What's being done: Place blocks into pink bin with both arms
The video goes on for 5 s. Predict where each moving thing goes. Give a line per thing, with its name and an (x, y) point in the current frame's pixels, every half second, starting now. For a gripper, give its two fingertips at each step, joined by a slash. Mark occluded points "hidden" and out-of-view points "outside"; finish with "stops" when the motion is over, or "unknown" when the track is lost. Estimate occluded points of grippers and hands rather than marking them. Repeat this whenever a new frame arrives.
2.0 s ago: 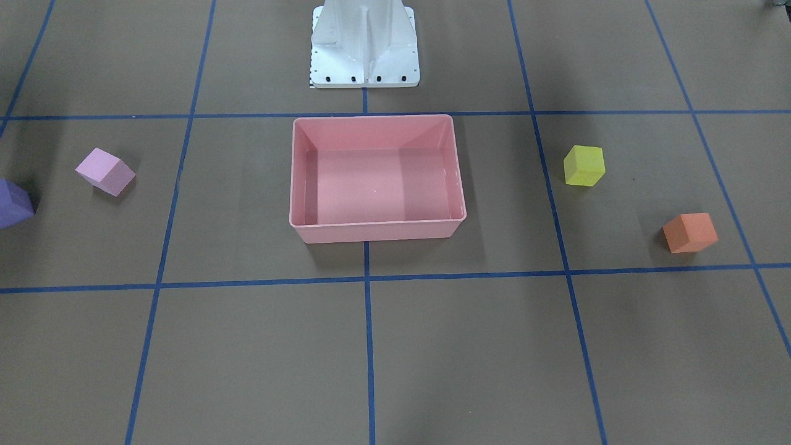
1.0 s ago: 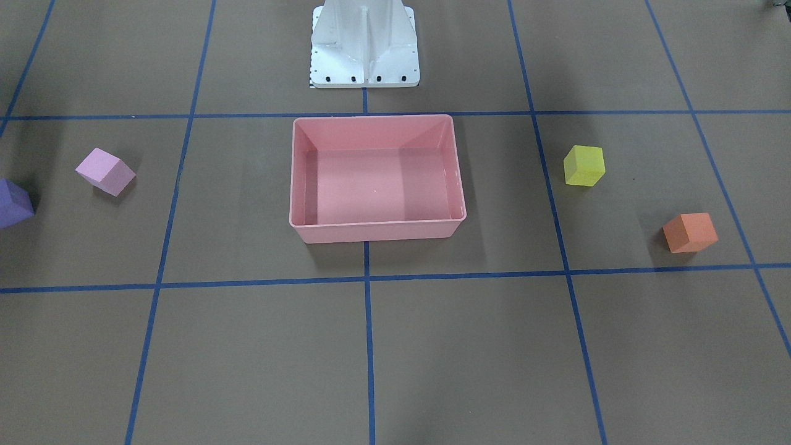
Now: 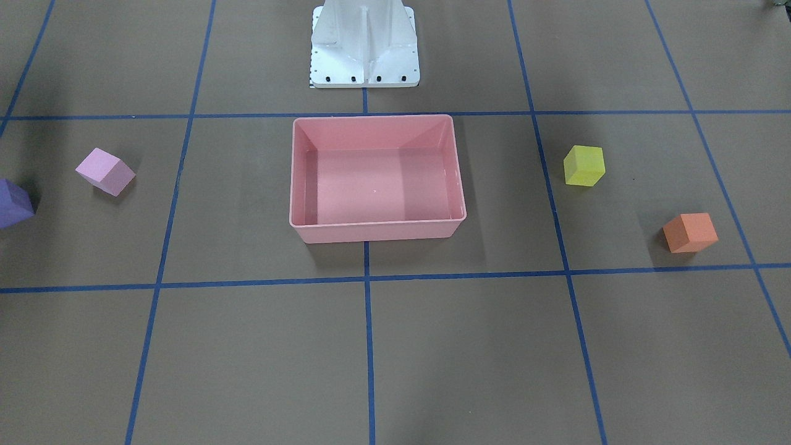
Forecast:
orange block: (690, 232) (690, 232) (690, 232) (689, 233) (688, 233) (687, 234) (660, 228) (569, 204) (478, 179) (413, 173) (382, 189)
robot's left gripper: outside outside/(788, 175) (771, 217)/(728, 212) (734, 230)/(692, 227) (716, 231)/(675, 229) (708, 239)/(668, 237) (694, 241)/(668, 239) (658, 217)/(628, 214) (522, 182)/(492, 182) (405, 163)/(376, 165) (402, 155)/(355, 156)

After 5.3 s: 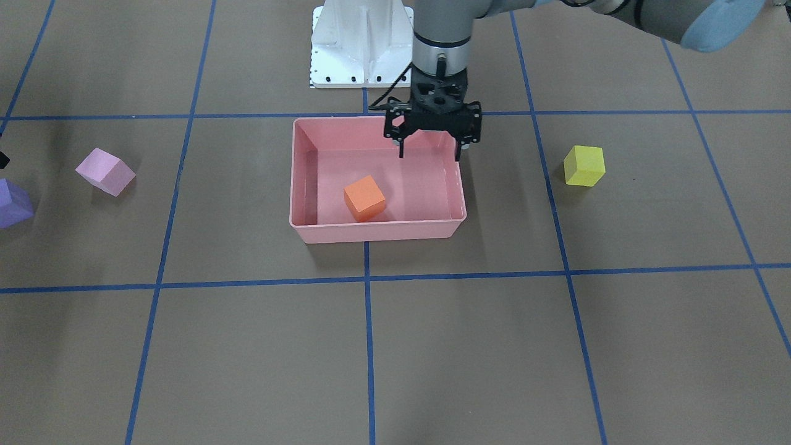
light pink block: (105, 172) (105, 172) (105, 172) (105, 172) (105, 171) (106, 170) (135, 174) (205, 165) (269, 159) (317, 162) (352, 163)
robot's left gripper: (455, 159)/(404, 155) (552, 180)/(498, 173) (559, 181)/(504, 173) (559, 181)/(504, 174) (559, 181)/(504, 173) (558, 181)/(503, 173) (600, 189)/(544, 177) (673, 192)/(620, 176) (688, 178)/(640, 168) (670, 184)/(628, 175) (652, 175)/(612, 168)
robot's right gripper: (7, 167)/outside (61, 167)/(21, 162) (103, 172)/(67, 162) (110, 179)/(74, 168) (116, 181)/(79, 171) (116, 182)/(89, 175) (140, 182)/(114, 179) (217, 183)/(186, 182) (305, 147)/(272, 149) (346, 134)/(305, 136) (329, 127)/(277, 130)

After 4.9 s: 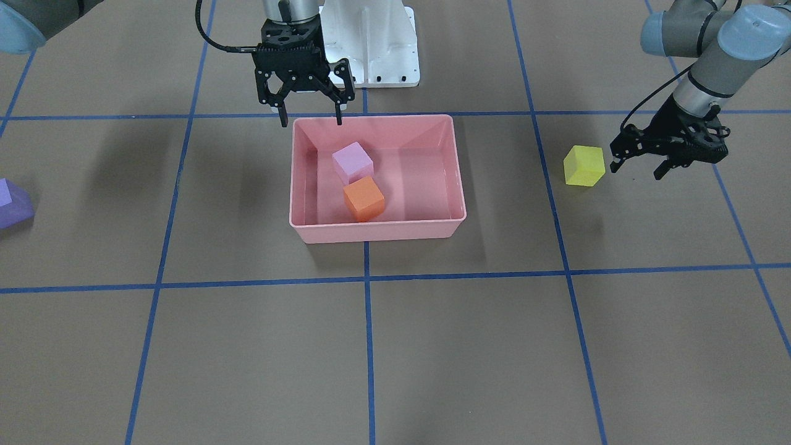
yellow block: (583, 166) (583, 166) (583, 166) (580, 164) (555, 156) (530, 147) (494, 140) (439, 137) (419, 142) (398, 147) (383, 151)
robot's left gripper: (653, 178)/(613, 171) (638, 166)/(598, 161) (615, 162)/(577, 157) (605, 161)/(567, 156) (596, 164)/(563, 160) (575, 153)/(550, 149) (500, 136)/(470, 134) (468, 127)/(426, 123) (512, 120)/(460, 112) stops
robot's right gripper: (338, 124)/(289, 126) (287, 142)/(230, 147) (204, 156)/(140, 167) (139, 163)/(71, 177) (81, 164)/(11, 182) outside outside outside outside outside (17, 191)/outside

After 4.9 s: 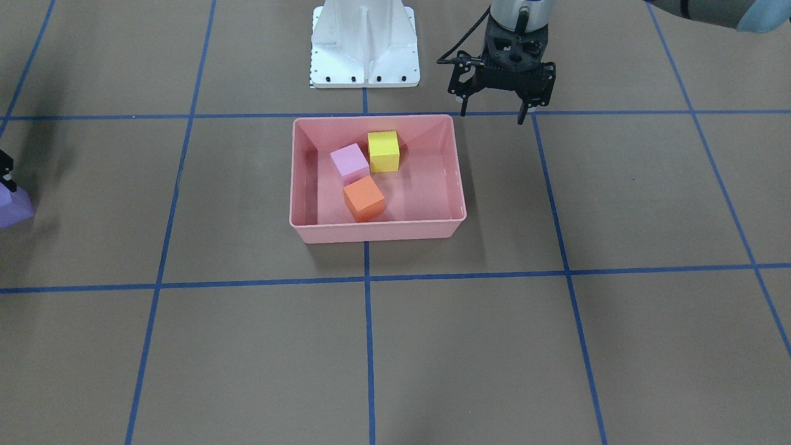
purple block: (9, 203) (9, 203) (12, 205) (17, 210) (55, 208) (109, 203) (227, 179) (345, 155) (391, 192) (399, 204) (398, 204)
robot's left gripper: (517, 121)/(465, 113) (517, 122)/(466, 114) (518, 122)/(466, 115) (527, 126)/(475, 117) (634, 150)/(577, 135) (766, 174)/(707, 154) outside outside outside outside outside
robot's right gripper: (16, 192)/outside (18, 192)/outside (25, 197)/outside (32, 204)/(1, 215) (69, 219)/(38, 230) (133, 199)/(99, 207) (262, 173)/(227, 177) (371, 156)/(337, 155) (424, 156)/(388, 152) (431, 152)/(381, 149) (369, 182)/(311, 181)

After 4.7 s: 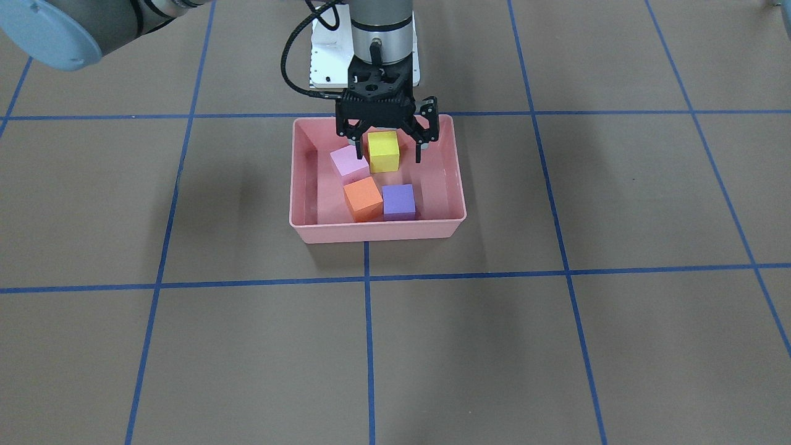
robot's right gripper: (417, 159)/(363, 156) (306, 206)/(244, 208) (114, 242)/(40, 257) outside outside outside outside outside outside stops

